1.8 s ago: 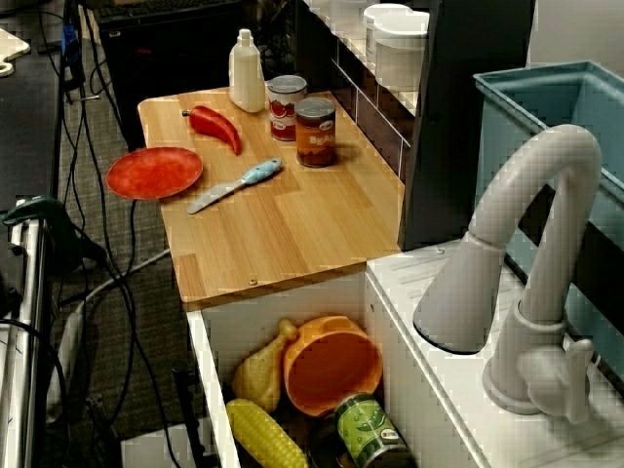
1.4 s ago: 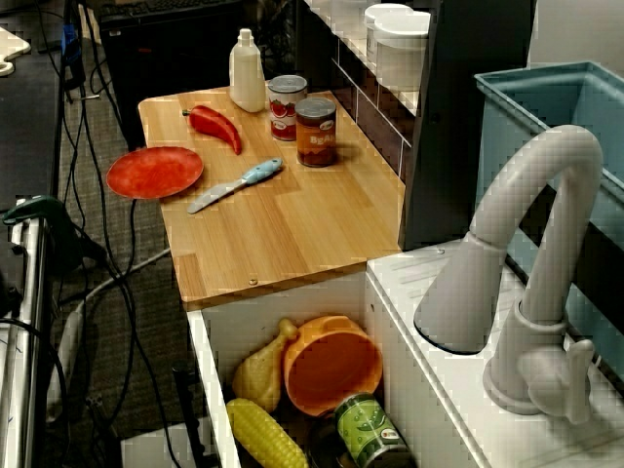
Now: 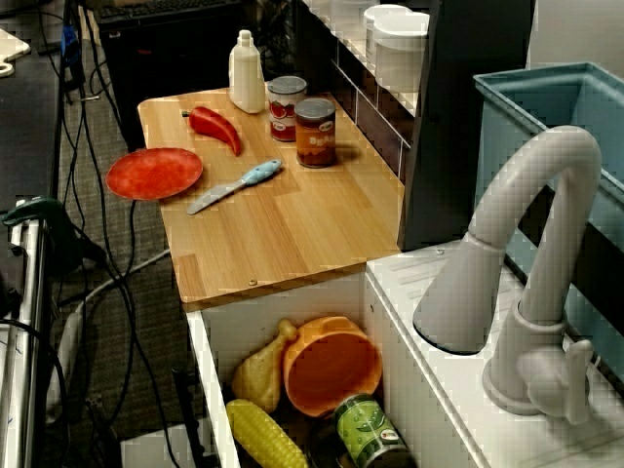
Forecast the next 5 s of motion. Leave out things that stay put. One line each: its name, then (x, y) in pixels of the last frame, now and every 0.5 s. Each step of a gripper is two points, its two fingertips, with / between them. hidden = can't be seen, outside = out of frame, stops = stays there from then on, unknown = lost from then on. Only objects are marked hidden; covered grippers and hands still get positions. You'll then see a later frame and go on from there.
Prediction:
black robot gripper: outside outside (211, 14)/(222, 14) (221, 19)/(233, 19) (231, 24)/(243, 23) (237, 24)/(249, 24) (239, 32)/(250, 32) (245, 46)/(255, 44) (253, 51)/(261, 49) (247, 44)/(256, 43) (244, 44)/(253, 43)

